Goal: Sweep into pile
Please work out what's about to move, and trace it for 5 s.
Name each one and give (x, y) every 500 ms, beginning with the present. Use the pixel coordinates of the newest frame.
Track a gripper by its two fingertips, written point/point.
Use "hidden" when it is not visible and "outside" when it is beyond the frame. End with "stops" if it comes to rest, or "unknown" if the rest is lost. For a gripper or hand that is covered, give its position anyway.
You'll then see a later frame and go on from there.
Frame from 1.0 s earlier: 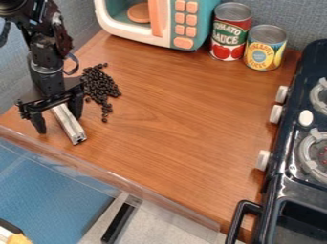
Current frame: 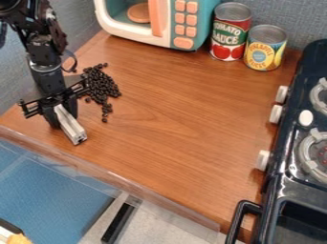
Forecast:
silver metal bar: (61, 113) (46, 106) (46, 115) (58, 117) (58, 110) (62, 105) (70, 102) (82, 95) (90, 92) (97, 90) (104, 93)
dark coffee beans: (97, 87) (97, 87) (97, 87) (97, 87) (97, 87) (98, 86) (98, 86) (101, 84) (105, 84) (109, 83) (111, 84)
black robot gripper: (56, 127)/(74, 119) (42, 121)/(62, 110) (41, 129)/(61, 119) (52, 131)/(70, 121) (53, 123)/(71, 114) (57, 117)/(74, 108) (64, 114)/(82, 105) (76, 108)/(92, 98) (84, 104)/(100, 95) (91, 101)/(106, 92) (98, 103)/(113, 94)

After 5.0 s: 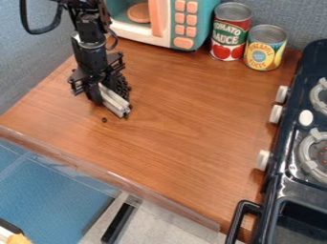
silver metal bar: (104, 93) (100, 93) (95, 102) (98, 114) (101, 125) (101, 112) (102, 100) (101, 97) (90, 100) (81, 99) (90, 118)
black robot gripper: (98, 103)/(113, 94) (95, 106)/(111, 95) (92, 116)/(106, 104) (97, 126)/(109, 113) (103, 137)/(112, 123) (103, 124)/(111, 110) (104, 111)/(110, 98) (104, 108)/(110, 95) (93, 112)/(101, 98) (83, 110)/(92, 96) (91, 131)/(103, 117)

